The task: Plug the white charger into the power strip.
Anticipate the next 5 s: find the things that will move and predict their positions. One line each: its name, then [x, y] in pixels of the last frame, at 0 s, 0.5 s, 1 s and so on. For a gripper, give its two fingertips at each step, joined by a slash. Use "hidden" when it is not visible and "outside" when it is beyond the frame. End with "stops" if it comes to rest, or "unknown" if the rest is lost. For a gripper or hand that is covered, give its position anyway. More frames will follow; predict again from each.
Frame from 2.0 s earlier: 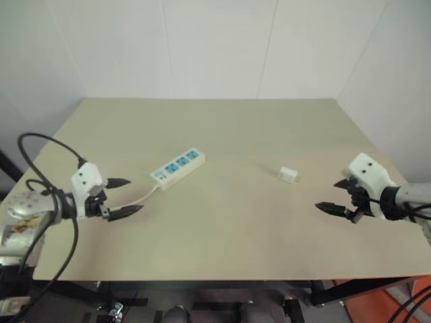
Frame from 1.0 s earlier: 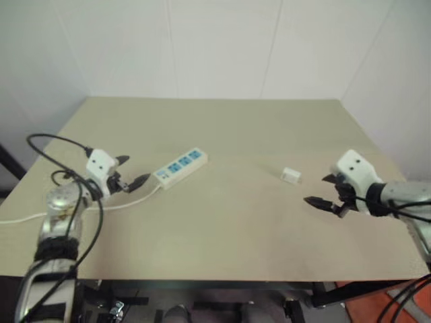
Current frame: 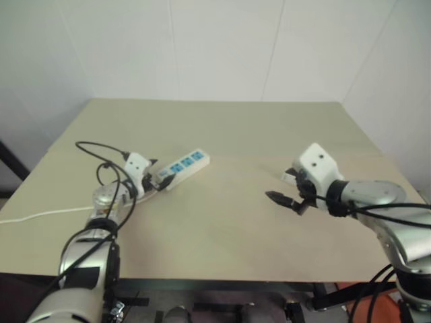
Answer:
white power strip with blue sockets: [182, 170] [181, 173] [179, 172] [180, 170] [180, 168] [189, 170] [222, 192] [222, 192] [224, 194] [226, 196] [228, 197]
left gripper: [158, 159]/[176, 174] [169, 172]/[176, 179] [161, 174]/[174, 186] [156, 172]/[170, 187] [156, 173]/[172, 185] [165, 175]/[179, 189] [191, 190]/[201, 208] [191, 188]/[201, 209] [197, 189]/[206, 210] [201, 189]/[210, 211] [203, 190]/[211, 211]
right gripper: [285, 172]/[265, 192] [280, 175]/[261, 195] [280, 176]/[261, 196] [277, 177]/[259, 198] [279, 179]/[260, 200] [281, 179]/[261, 200] [280, 180]/[260, 200] [281, 182]/[261, 201] [283, 181]/[263, 200] [285, 178]/[267, 198] [281, 170]/[271, 190]

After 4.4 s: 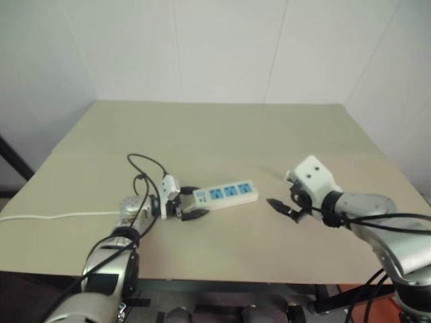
white charger: [295, 178] [294, 179] [294, 179] [292, 178] [290, 177] [289, 183] [289, 197] [288, 211] [289, 215] stops
right gripper: [286, 179]/[266, 199] [282, 172]/[270, 192] [278, 165]/[274, 184] [277, 159]/[279, 179] [277, 164]/[279, 183] [279, 173]/[278, 189] [281, 187]/[279, 200] [282, 202]/[279, 211] [283, 203]/[278, 213] [281, 200]/[275, 213] [279, 198]/[271, 213]

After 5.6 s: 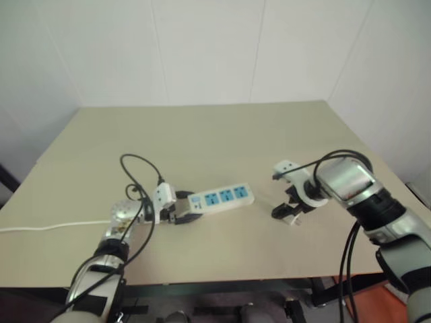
white power strip with blue sockets: [221, 200] [221, 200] [216, 205] [218, 222] stops
white charger: [290, 215] [288, 216] [261, 170] [224, 166] [209, 182] [202, 201] [203, 203] [210, 202] [204, 205] stops
left gripper: [195, 193]/[203, 215] [195, 193]/[203, 215] [191, 196]/[196, 219] [192, 209]/[193, 233] stops
right gripper: [279, 199]/[271, 216] [280, 205]/[275, 213] [257, 155]/[249, 168] [224, 153]/[221, 164] [210, 170]/[206, 180] [203, 189]/[199, 199] [204, 192]/[200, 202] [211, 191]/[207, 201] [205, 193]/[201, 203] stops

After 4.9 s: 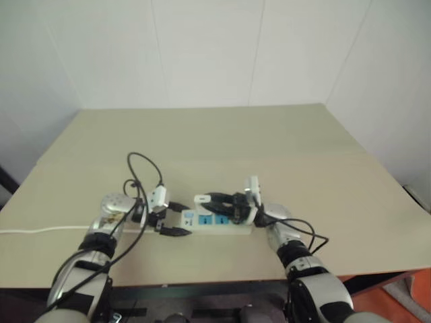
white charger: [203, 205] [203, 207] [202, 208] [201, 209] [200, 210] [200, 210] [200, 212] [200, 212] [199, 213] [201, 213] [205, 211]
left gripper: [191, 209]/[192, 233] [189, 210]/[191, 233] [188, 210]/[190, 233] [188, 210]/[189, 234] [187, 211]/[188, 235] [186, 212]/[187, 235] [185, 212]/[187, 236] [185, 213]/[187, 237] [185, 214]/[187, 237] [187, 213]/[189, 241] [158, 198]/[157, 228]
right gripper: [204, 194]/[200, 204] [203, 195]/[200, 206] [203, 197]/[199, 208] [202, 198]/[199, 209] [202, 199]/[198, 210] [201, 199]/[197, 210] [201, 201]/[197, 212] [201, 202]/[197, 214] [201, 200]/[197, 221] [203, 198]/[200, 224] [237, 181]/[235, 207]

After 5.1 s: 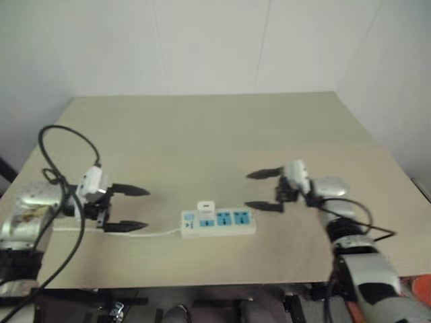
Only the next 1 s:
left gripper: [151, 194]/[149, 225] [138, 202]/[138, 232] [141, 204]/[141, 233]
right gripper: [246, 176]/[244, 203] [276, 181]/[279, 210] [278, 189]/[281, 219]

